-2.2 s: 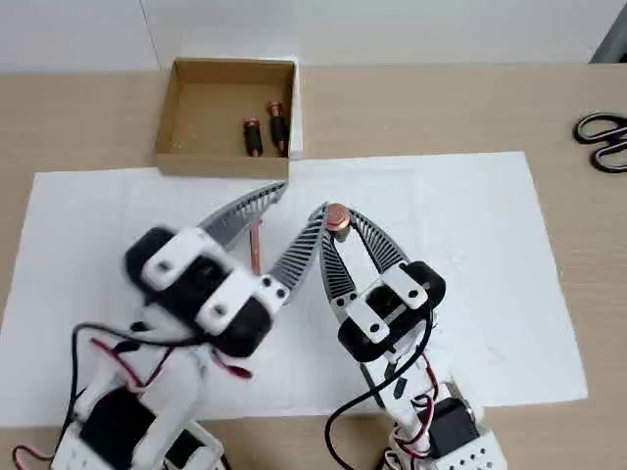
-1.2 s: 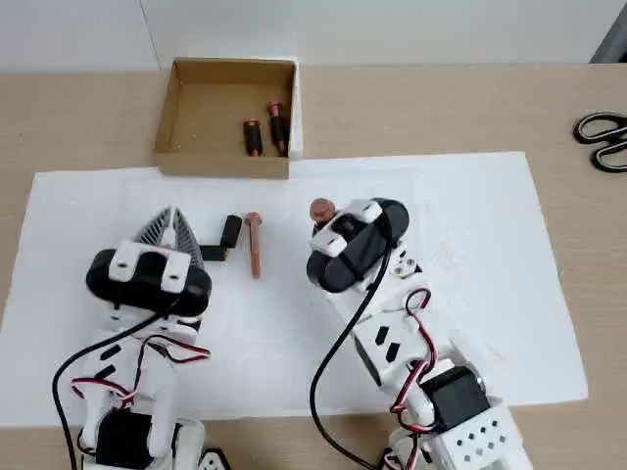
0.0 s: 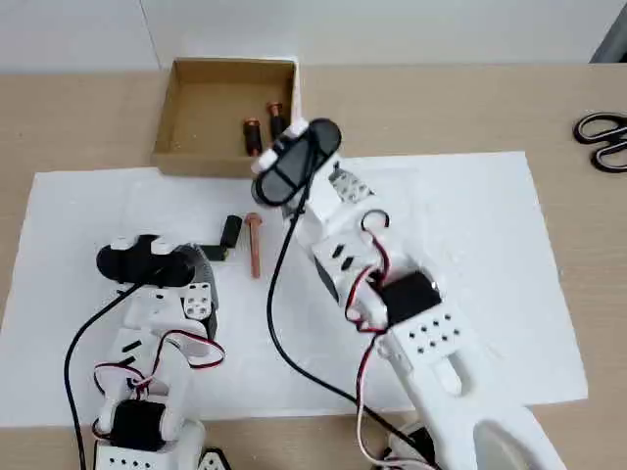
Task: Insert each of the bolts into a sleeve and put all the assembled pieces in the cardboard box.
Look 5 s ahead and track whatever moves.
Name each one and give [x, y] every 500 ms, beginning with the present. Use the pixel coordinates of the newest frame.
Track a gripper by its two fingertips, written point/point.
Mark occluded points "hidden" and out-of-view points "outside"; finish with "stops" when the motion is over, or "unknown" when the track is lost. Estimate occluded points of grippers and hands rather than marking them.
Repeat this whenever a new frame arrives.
copper bolt with black sleeve: hidden hidden [256, 110] [258, 112] hidden hidden hidden hidden hidden hidden [266, 121]
copper bolt with black sleeve: [253, 138] hidden hidden hidden hidden hidden hidden hidden hidden [230, 145] hidden
left gripper: [179, 245]/[188, 245] [186, 250]/[195, 250] [190, 252]/[198, 252] [193, 255]/[201, 255] [194, 256]/[203, 257] [194, 256]/[203, 257] [194, 256]/[203, 257] [181, 257]/[190, 257] [165, 258]/[173, 258] [155, 259]/[164, 258] [155, 259]/[164, 258]
right gripper: [271, 183]/[290, 173] [254, 142]/[273, 133] [248, 118]/[267, 110] [250, 118]/[269, 111] [252, 123]/[272, 114] [251, 126]/[274, 118] [251, 130]/[276, 121] [252, 127]/[278, 118] [253, 122]/[279, 114] [256, 134]/[283, 127] [226, 165]/[254, 158]

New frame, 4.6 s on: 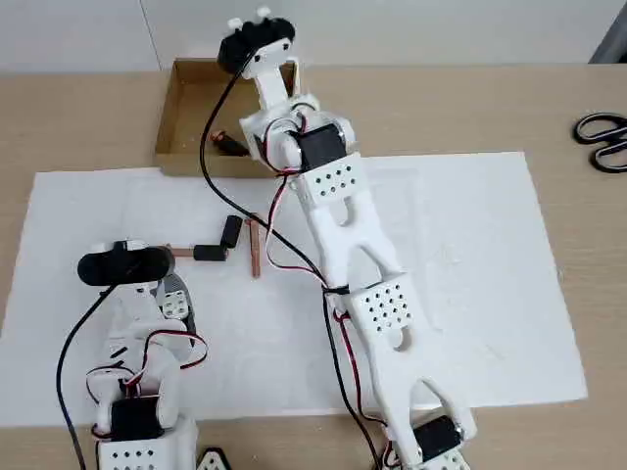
black sleeve: [231, 231] [231, 231] [231, 231] hidden hidden hidden [238, 232] [239, 230] hidden hidden [213, 142]
left gripper: [155, 259]/[164, 258] [155, 259]/[164, 258] [155, 259]/[164, 258] [155, 259]/[164, 258] [148, 262]/[156, 261] [129, 268]/[138, 266] [111, 275]/[119, 272] [104, 277]/[112, 274] [104, 277]/[112, 274] [104, 277]/[112, 274] [154, 260]/[163, 259]
right gripper: [258, 142]/[284, 134] [218, 171]/[247, 164] [215, 201]/[245, 201] [218, 215]/[248, 218] [222, 225]/[250, 229] [225, 228]/[249, 232] [228, 230]/[249, 234] [230, 229]/[249, 233] [227, 222]/[246, 226] [215, 194]/[234, 194] [205, 149]/[225, 141]

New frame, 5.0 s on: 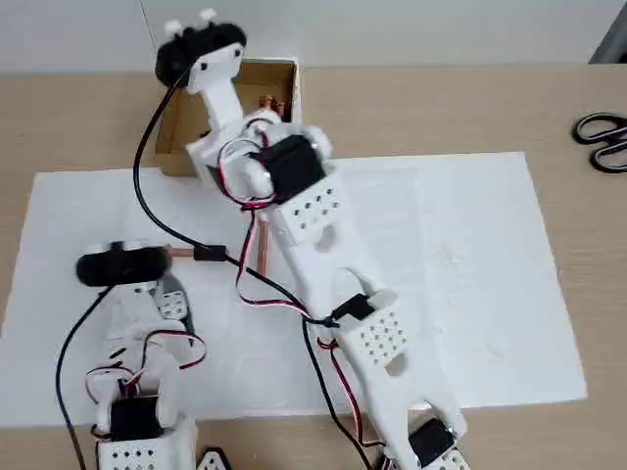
black sleeve: [213, 142] [259, 75] [288, 146] [306, 150] [331, 214] hidden hidden hidden [364, 251] [364, 251] [376, 249]
left gripper: [154, 260]/[163, 259] [171, 260]/[180, 260] [168, 261]/[176, 261] [193, 277]/[202, 278] [194, 281]/[203, 282] [183, 279]/[204, 282] [173, 265]/[195, 267] [152, 258]/[177, 259] [158, 225]/[185, 226] [221, 225]/[251, 230] [236, 218]/[268, 224]
right gripper: [205, 149]/[225, 141] [246, 82]/[271, 70] [277, 154]/[301, 139] [293, 159]/[319, 144] [316, 221]/[344, 207] [325, 239]/[350, 226] [338, 252]/[362, 241] [347, 255]/[371, 244] [355, 255]/[378, 245] [355, 255]/[378, 245] [365, 252]/[389, 243]

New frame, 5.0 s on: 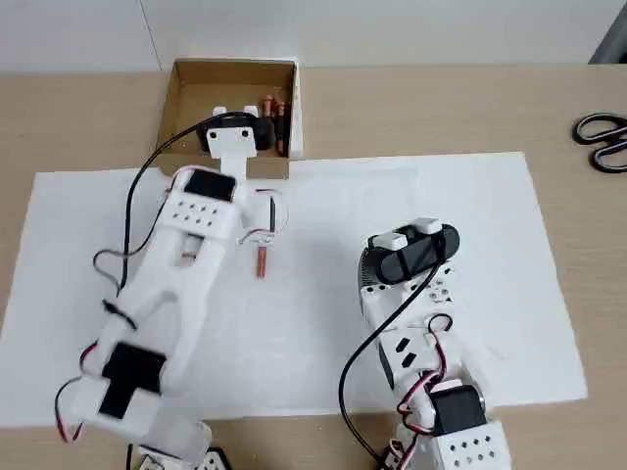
copper bolt: [263, 244] [263, 244] [263, 244] [263, 244] [263, 244] [263, 244] [260, 229] [263, 224] [260, 217] [252, 203] [270, 183]
black sleeve: [376, 249] [377, 249] [377, 250] [377, 251] [377, 251] [377, 251] hidden hidden hidden [379, 232] [385, 212]
left gripper: [236, 218]/[268, 224] [245, 225]/[276, 229] [249, 227]/[280, 230] [250, 229]/[280, 232] [251, 233]/[281, 236] [252, 238]/[281, 240] [252, 218]/[270, 220] [255, 210]/[268, 211] [251, 201]/[265, 201] [243, 186]/[258, 185] [259, 162]/[275, 160]
right gripper: [365, 252]/[389, 243] [366, 252]/[390, 243] [366, 253]/[390, 244] [366, 254]/[390, 245] [366, 254]/[390, 245] [366, 254]/[390, 245] [366, 256]/[390, 246] [365, 261]/[388, 251] [364, 253]/[388, 243] [365, 233]/[390, 224] [371, 209]/[398, 199]

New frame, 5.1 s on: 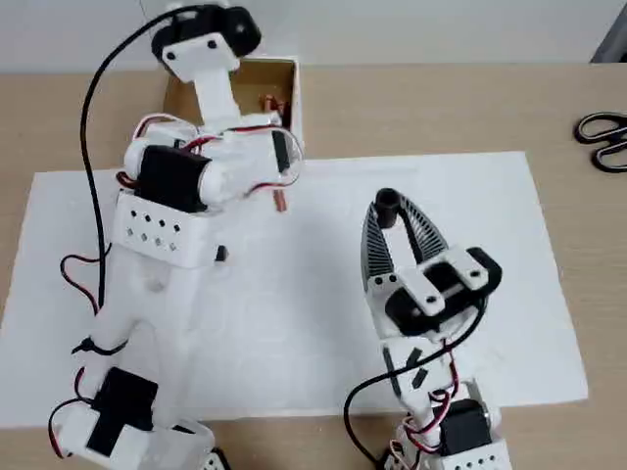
copper bolt: [274, 178] hidden [356, 140] [375, 144] [371, 150] [364, 160] [360, 168] [358, 185] [359, 195] [366, 194] [371, 197]
black sleeve: [387, 208] [382, 212] [382, 213] [382, 214] [378, 216] [371, 218] [369, 218] [368, 218] [368, 215] [371, 210] [372, 208]
left gripper: [264, 157]/[279, 155] [314, 124]/[333, 125] [347, 130]/[371, 131] [365, 135]/[390, 133] [361, 139]/[386, 138] [354, 147]/[378, 148] [350, 155]/[374, 155] [348, 174]/[371, 174] [343, 186]/[365, 187] [335, 187]/[354, 191] [312, 190]/[329, 195]
right gripper: [372, 204]/[400, 194] [369, 209]/[395, 200] [369, 209]/[395, 200] [369, 210]/[395, 200] [365, 211]/[390, 201] [357, 214]/[382, 204] [355, 214]/[380, 203] [354, 214]/[379, 202] [354, 212]/[380, 200] [356, 207]/[383, 196] [357, 205]/[385, 193]

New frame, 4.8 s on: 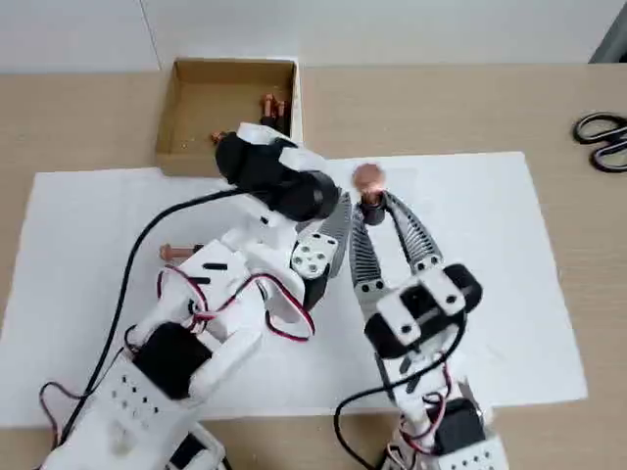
copper bolt: [370, 194] [371, 201] [372, 207] [372, 214] [372, 219] [372, 224] [368, 215] [348, 170] hidden hidden hidden
black sleeve: [372, 207] [372, 210] [372, 213] [372, 216] [372, 221] [372, 226] [368, 217] [334, 168] [272, 144] hidden hidden
left gripper: [330, 188]/[348, 193] [285, 193]/[301, 197] [240, 199]/[253, 201] [203, 206]/[215, 208] [199, 225]/[209, 227] [195, 244]/[204, 245] [193, 252]/[202, 253] stops
right gripper: [358, 205]/[385, 193] [357, 206]/[385, 194] [357, 207]/[385, 196] [357, 209]/[385, 198] [357, 214]/[385, 202] [357, 219]/[384, 207] [353, 211]/[380, 199] [319, 171]/[344, 159] [260, 145]/[280, 134] [244, 123]/[263, 113] [240, 122]/[259, 113]

